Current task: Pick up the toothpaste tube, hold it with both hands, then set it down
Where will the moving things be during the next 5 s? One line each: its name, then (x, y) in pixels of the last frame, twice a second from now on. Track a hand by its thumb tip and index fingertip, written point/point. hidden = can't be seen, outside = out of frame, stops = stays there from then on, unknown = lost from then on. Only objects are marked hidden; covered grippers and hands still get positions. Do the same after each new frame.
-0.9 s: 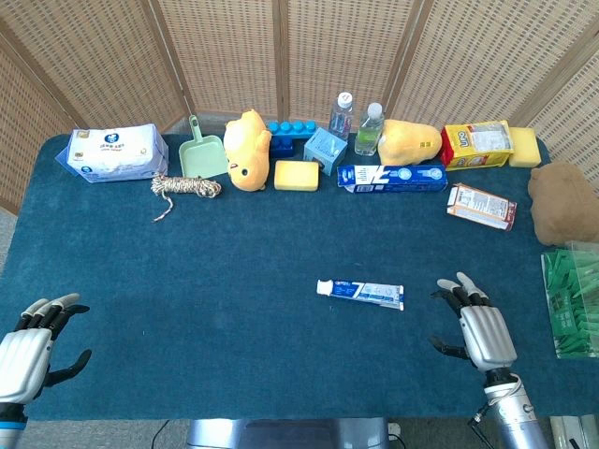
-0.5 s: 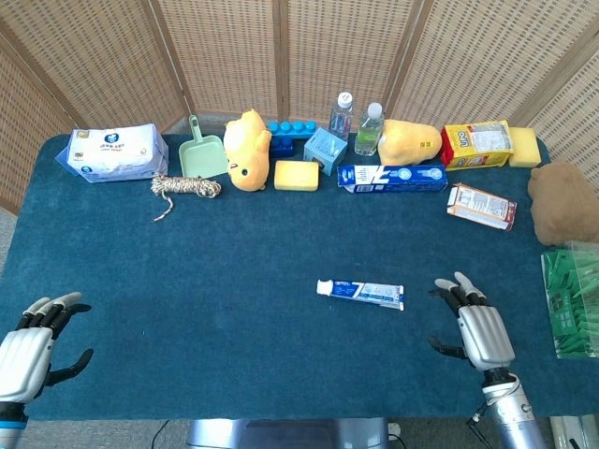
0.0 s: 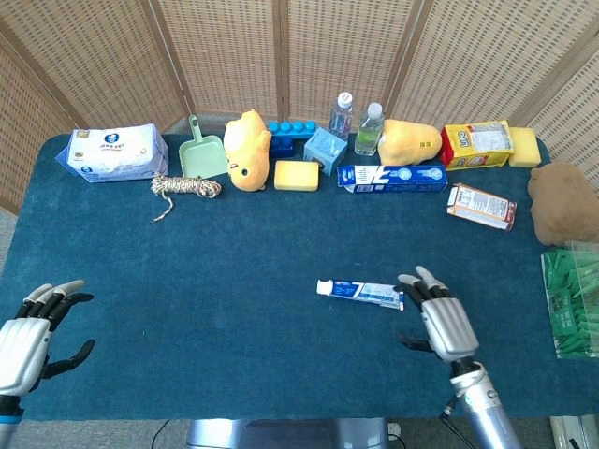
blue and white toothpaste tube: (361, 293) (361, 293) (361, 293) (360, 292) (355, 289) (351, 293) (343, 304) (325, 324) (302, 328) (300, 325) (303, 323)
left robot hand: (94, 340)/(94, 297) (98, 339)/(99, 295) (102, 338)/(103, 294) (102, 338)/(103, 293) (97, 338)/(98, 292) (114, 332)/(118, 286) (148, 320)/(158, 276) (190, 311)/(203, 276) (239, 327)/(251, 296) (250, 334)/(260, 303) (250, 333)/(259, 306)
right robot hand: (398, 336)/(394, 288) (367, 323)/(361, 279) (365, 313)/(362, 272) (364, 306)/(363, 270) (361, 301)/(360, 274) (356, 304)/(357, 281) (348, 314)/(351, 292) (330, 334)/(331, 311) (309, 338)/(312, 315) (306, 335)/(309, 312) (310, 330)/(313, 308)

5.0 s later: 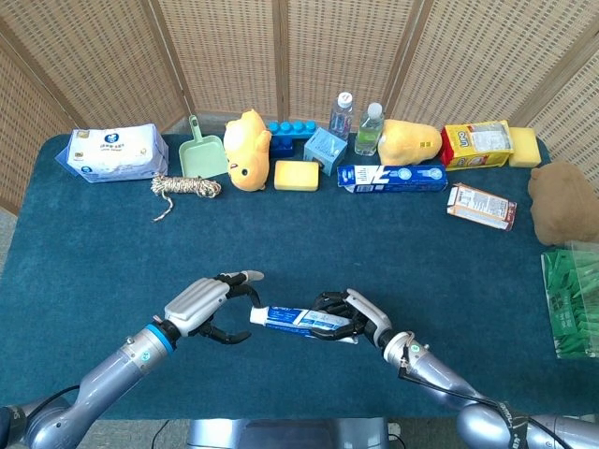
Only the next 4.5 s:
blue and white toothpaste tube: (303, 323) (307, 317) (312, 309) (314, 304) (333, 293) (359, 282) (379, 275) (372, 259) (369, 253) (369, 253)
left robot hand: (250, 333)/(259, 306) (252, 335)/(259, 309) (249, 334)/(255, 311) (250, 333)/(257, 307) (209, 324)/(215, 291) (135, 320)/(135, 284) (92, 327)/(86, 292) (81, 334)/(71, 295) (68, 343)/(58, 302) (66, 347)/(59, 304)
right robot hand: (310, 330)/(313, 308) (314, 322)/(318, 301) (320, 312)/(324, 293) (322, 306)/(327, 289) (338, 296)/(346, 278) (363, 286)/(370, 268) (388, 283)/(394, 264) (407, 286)/(410, 258) (430, 300)/(430, 268) (448, 317)/(447, 286)

